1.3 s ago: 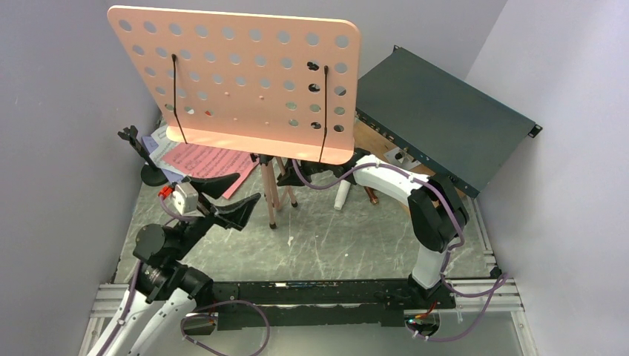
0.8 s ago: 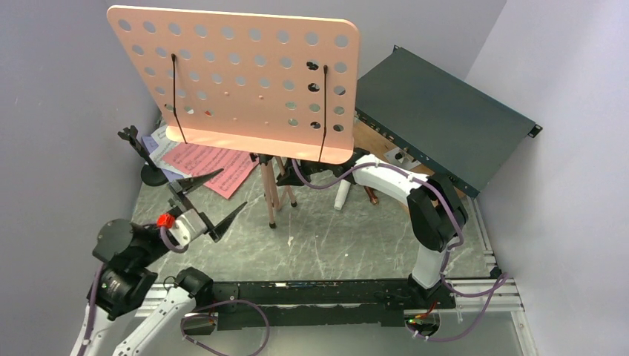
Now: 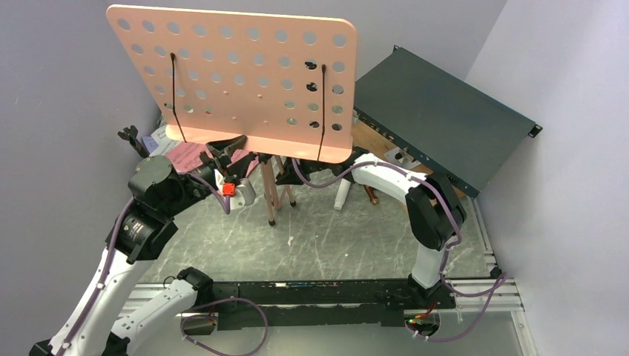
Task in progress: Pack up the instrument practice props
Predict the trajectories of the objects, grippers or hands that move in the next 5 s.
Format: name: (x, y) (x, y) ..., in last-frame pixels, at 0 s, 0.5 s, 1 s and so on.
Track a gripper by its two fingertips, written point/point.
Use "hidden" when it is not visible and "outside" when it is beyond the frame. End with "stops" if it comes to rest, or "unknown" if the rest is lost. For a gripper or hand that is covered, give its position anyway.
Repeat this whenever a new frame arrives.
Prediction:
pink perforated music stand: (243, 95) (244, 87) (235, 78) (220, 88) (217, 103) (218, 120) (220, 137) (225, 146) (235, 150) (242, 152) (242, 152)
robot's left gripper: (247, 137)/(254, 153) (244, 133)/(245, 135) (239, 119)/(239, 119) (233, 117)/(233, 117) (232, 126)/(232, 126) (231, 144)/(231, 144) (241, 143)/(241, 143) (268, 138)/(268, 138) (267, 149)/(267, 149) (242, 152)/(266, 166) (244, 165)/(268, 174)
robot's right gripper: (276, 184)/(276, 181) (274, 185)/(274, 182) (276, 188)/(276, 185) (278, 199)/(278, 198) (280, 203)/(280, 202) (283, 207)/(284, 206) (285, 209)/(287, 209) (291, 198)/(292, 198) (293, 196)/(295, 196) (288, 184)/(296, 173) (334, 200)/(336, 168)

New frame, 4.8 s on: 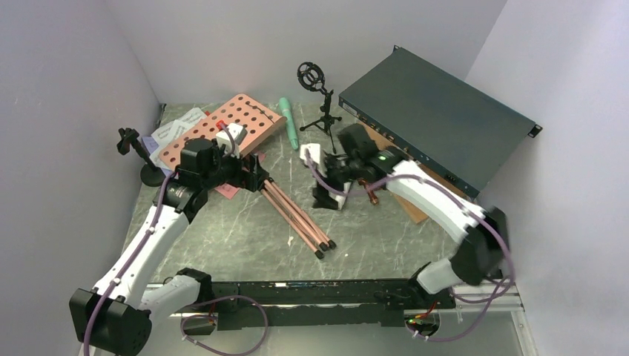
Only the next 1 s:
robot's left gripper: (244, 163)/(268, 174) (242, 162)/(266, 170) (221, 153)/(247, 161)
robot's right gripper: (312, 205)/(313, 177) (377, 157)/(400, 128) (387, 144)/(416, 124)

